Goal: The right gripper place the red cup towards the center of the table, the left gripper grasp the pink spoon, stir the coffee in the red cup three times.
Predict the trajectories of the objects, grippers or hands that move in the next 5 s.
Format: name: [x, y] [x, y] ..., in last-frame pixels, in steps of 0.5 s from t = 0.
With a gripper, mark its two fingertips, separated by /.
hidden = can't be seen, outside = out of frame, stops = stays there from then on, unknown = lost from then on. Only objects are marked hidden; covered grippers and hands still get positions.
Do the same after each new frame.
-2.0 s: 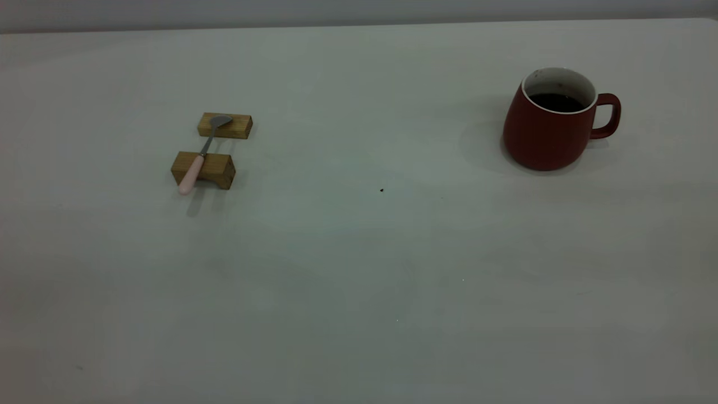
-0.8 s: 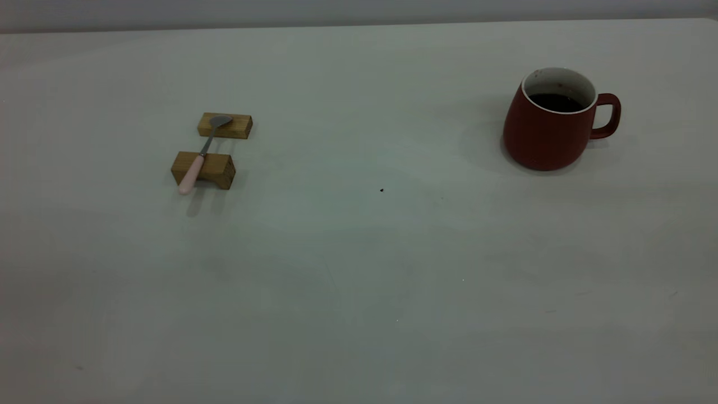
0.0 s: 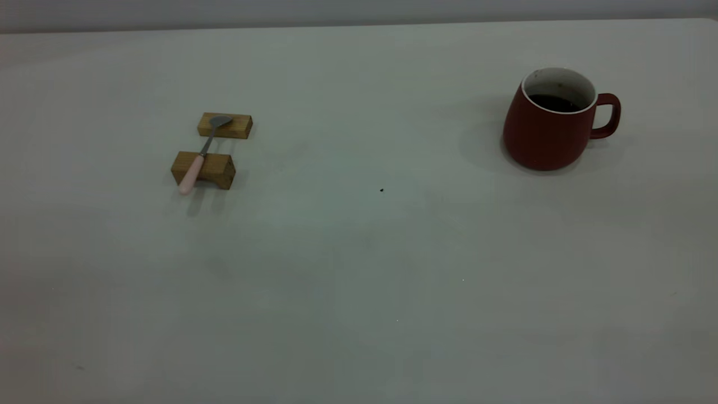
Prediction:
red cup: [555, 119] [555, 119] [555, 119] [555, 119] [555, 119] [555, 119] [528, 122] [484, 128] [442, 135] [415, 139] [415, 139]
robot's right gripper: outside outside [690, 37]/outside [642, 65]/[663, 28] [626, 91]/[627, 51] [606, 113]/[604, 74] [573, 127]/[568, 87] [508, 137]/[505, 97] [449, 142]/[451, 101] outside outside

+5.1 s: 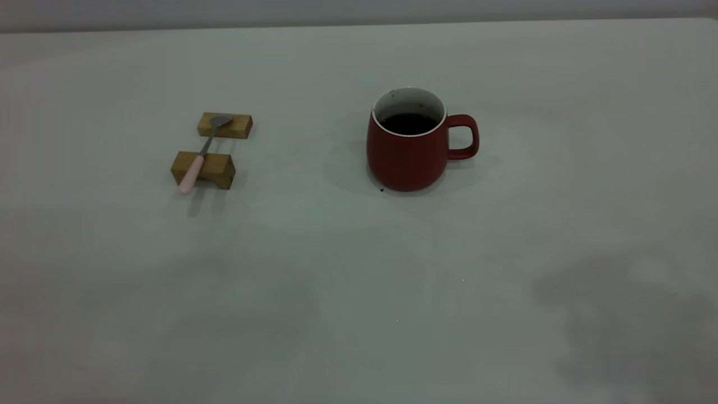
pink-handled spoon: [203, 155] [203, 155] [203, 155] [203, 155] [203, 155] [203, 155] [203, 155] [203, 155] [203, 155] [209, 154] [219, 134]
robot's left gripper: outside outside outside outside outside outside outside [38, 80]/[103, 82] [142, 164]/[196, 168] [171, 193]/[215, 196] [199, 190]/[210, 189]

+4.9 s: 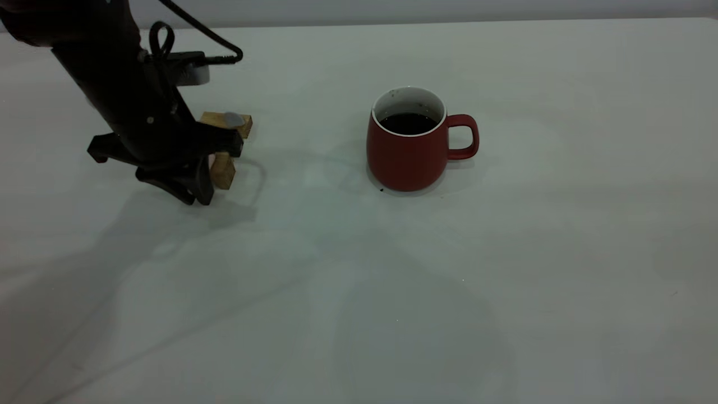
pink-handled spoon: [214, 153] [263, 46] [367, 17] [399, 56] [402, 74] [405, 91] [401, 100] [421, 106] [421, 103] [419, 103] [416, 107]
robot's left gripper: [195, 197]/[207, 197] [278, 64]/[289, 53] outside [427, 13]/[425, 5] [434, 48]/[432, 39] [438, 56]/[436, 48] [438, 64]/[436, 58] [449, 58]/[447, 50] [428, 49]/[427, 41] [428, 60]/[428, 52] [445, 73]/[445, 64]

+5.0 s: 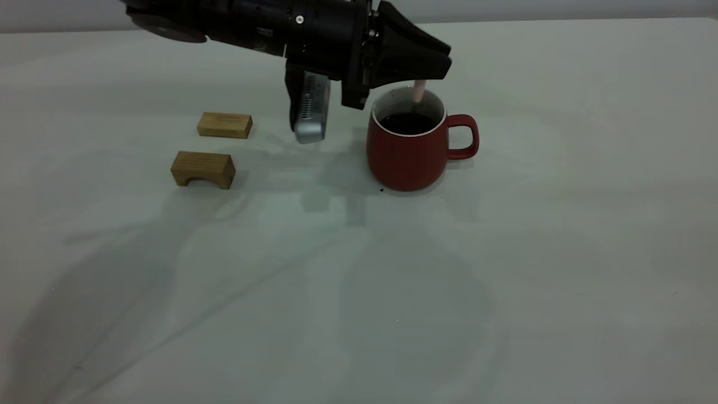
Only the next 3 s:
robot's left gripper: [445, 73]/[445, 64] [429, 72]/[435, 37] [275, 16]/outside outside outside outside outside

